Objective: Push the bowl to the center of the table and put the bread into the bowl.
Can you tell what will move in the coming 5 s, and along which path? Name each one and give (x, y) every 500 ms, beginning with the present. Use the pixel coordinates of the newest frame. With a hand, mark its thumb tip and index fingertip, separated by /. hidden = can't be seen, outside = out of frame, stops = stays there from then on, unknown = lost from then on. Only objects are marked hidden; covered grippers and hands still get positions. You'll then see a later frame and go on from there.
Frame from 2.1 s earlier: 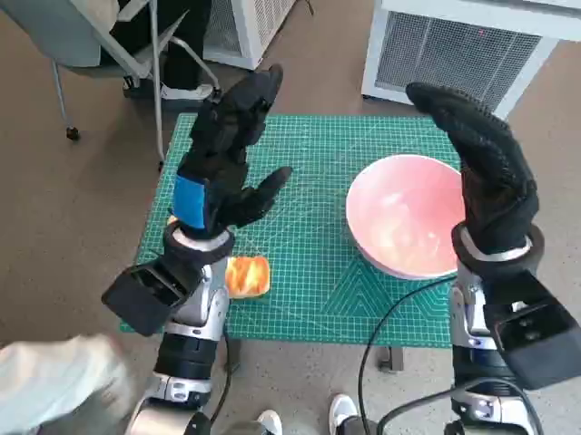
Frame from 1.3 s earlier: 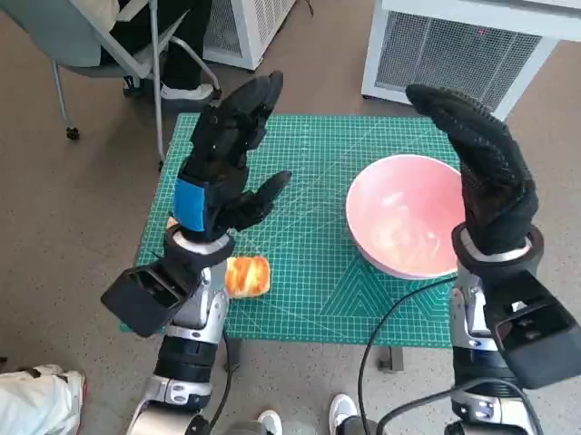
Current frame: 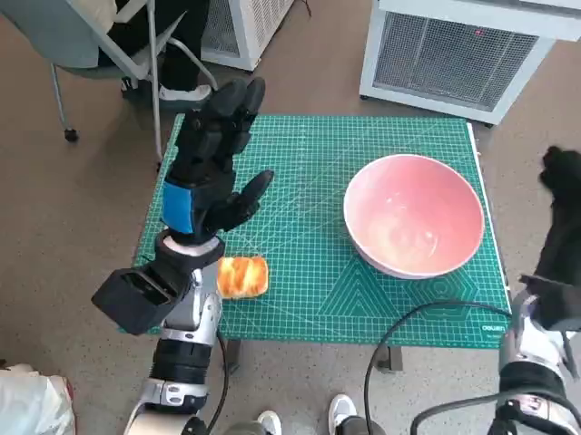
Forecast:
pink bowl: (416, 217) (416, 217) (397, 214) (377, 209) (355, 204) (343, 201) stops
left robot hand: (271, 172)/(260, 80) (261, 168)/(247, 75) (249, 170)/(231, 82) (235, 177)/(215, 90) (219, 186)/(197, 98) (205, 189)/(181, 108) (198, 206)/(183, 134) (199, 238)/(199, 168) (199, 269)/(216, 201) (209, 294)/(232, 228) (219, 307)/(242, 242)
right robot hand: (579, 188)/(553, 150) (569, 195)/(528, 168) (531, 176)/(493, 159) (501, 157)/(463, 146) (477, 138)/(438, 130) (471, 118)/(429, 111) (491, 110)/(439, 89) (505, 138)/(430, 90) (518, 166)/(420, 90) (520, 177)/(414, 92) (513, 179)/(409, 96)

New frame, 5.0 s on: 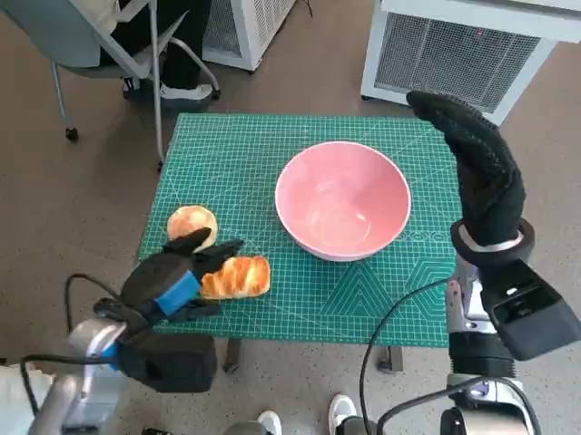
long ridged bread: (231, 277) (231, 277) (232, 275) (234, 276) (238, 255) (269, 199) (306, 173) (336, 178) (352, 200) (335, 205) (326, 215)
left robot hand: (220, 308)/(242, 243) (240, 311)/(257, 247) (248, 301)/(262, 240) (253, 300)/(268, 251) (255, 281)/(273, 233) (284, 228)/(307, 171) (317, 203)/(345, 147) (340, 207)/(375, 159) (334, 214)/(379, 162) (300, 198)/(337, 119) (224, 187)/(245, 102)
right robot hand: (513, 179)/(409, 96) (509, 179)/(406, 97) (507, 184)/(406, 105) (507, 185)/(405, 107) (508, 188)/(406, 110) (513, 189)/(410, 111) (519, 192)/(416, 111) (526, 198)/(420, 111) (527, 204)/(425, 115) stops

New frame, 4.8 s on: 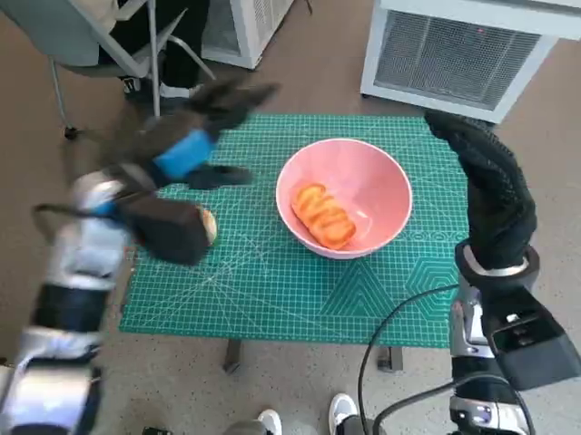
round bread bun: (192, 228) (192, 228) (192, 228) (192, 228) (192, 225) (195, 213) (212, 173) (281, 150) (338, 162) (346, 189) (350, 200)
left robot hand: (250, 176)/(276, 88) (185, 203)/(200, 123) (187, 233)/(202, 163) (197, 252)/(214, 191) (200, 245)/(218, 198) (205, 233)/(223, 194) (225, 198)/(242, 155) (290, 176)/(315, 133) (342, 186)/(373, 145) (343, 206)/(375, 164) (335, 205)/(358, 149)
right robot hand: (528, 206)/(427, 116) (527, 203)/(421, 114) (521, 200)/(415, 116) (524, 196)/(416, 114) (524, 194)/(415, 112) (525, 193)/(416, 111) (527, 192)/(417, 111) (526, 191)/(416, 110) (526, 192)/(416, 110) (528, 198)/(419, 113) (537, 196)/(425, 109)

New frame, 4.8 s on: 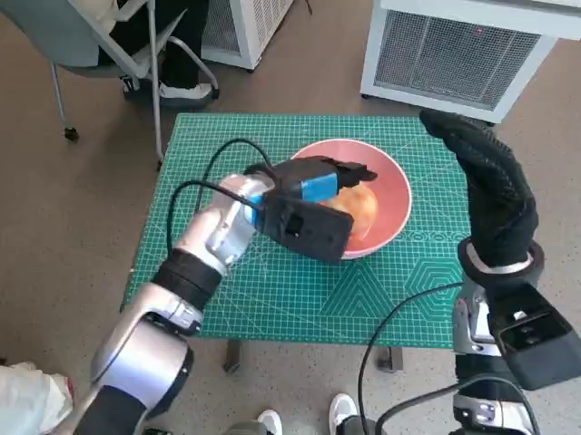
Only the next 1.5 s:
round bread bun: (351, 205) (348, 193) (347, 185) (350, 189)
left robot hand: (343, 217)/(376, 176) (323, 185)/(332, 109) (302, 160)/(294, 57) (281, 161)/(281, 59)
right robot hand: (529, 201)/(421, 115) (549, 189)/(430, 99) (567, 176)/(437, 80) (576, 160)/(438, 57)

